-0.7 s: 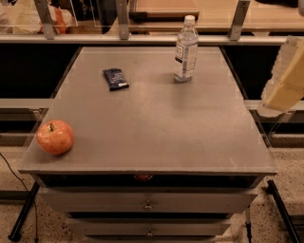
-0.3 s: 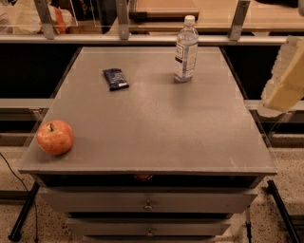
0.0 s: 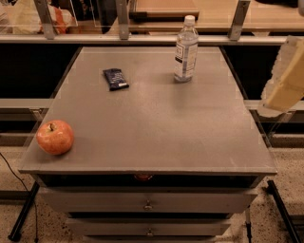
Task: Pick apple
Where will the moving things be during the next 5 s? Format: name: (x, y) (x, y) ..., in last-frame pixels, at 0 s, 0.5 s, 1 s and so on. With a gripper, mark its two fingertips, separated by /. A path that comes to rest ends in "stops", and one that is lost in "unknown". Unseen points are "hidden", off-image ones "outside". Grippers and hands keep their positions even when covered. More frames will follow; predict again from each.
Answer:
robot gripper: (266, 112)/(280, 0) (266, 112)/(280, 0) (257, 114)/(267, 1) (243, 116)/(246, 3) (207, 124)/(206, 30) (193, 129)/(192, 46) (180, 132)/(177, 56) (143, 138)/(139, 66) (114, 144)/(110, 75) (93, 151)/(88, 84) (79, 159)/(73, 96)

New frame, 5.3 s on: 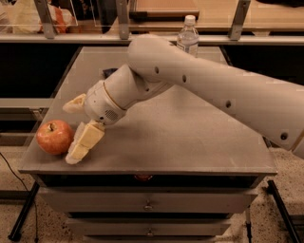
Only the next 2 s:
red apple: (55, 137) (53, 139) (55, 133) (59, 123) (64, 112)
robot gripper: (70, 161)/(65, 108) (62, 157)/(57, 120) (62, 148)/(58, 117) (66, 137)/(62, 106) (70, 127)/(66, 96)

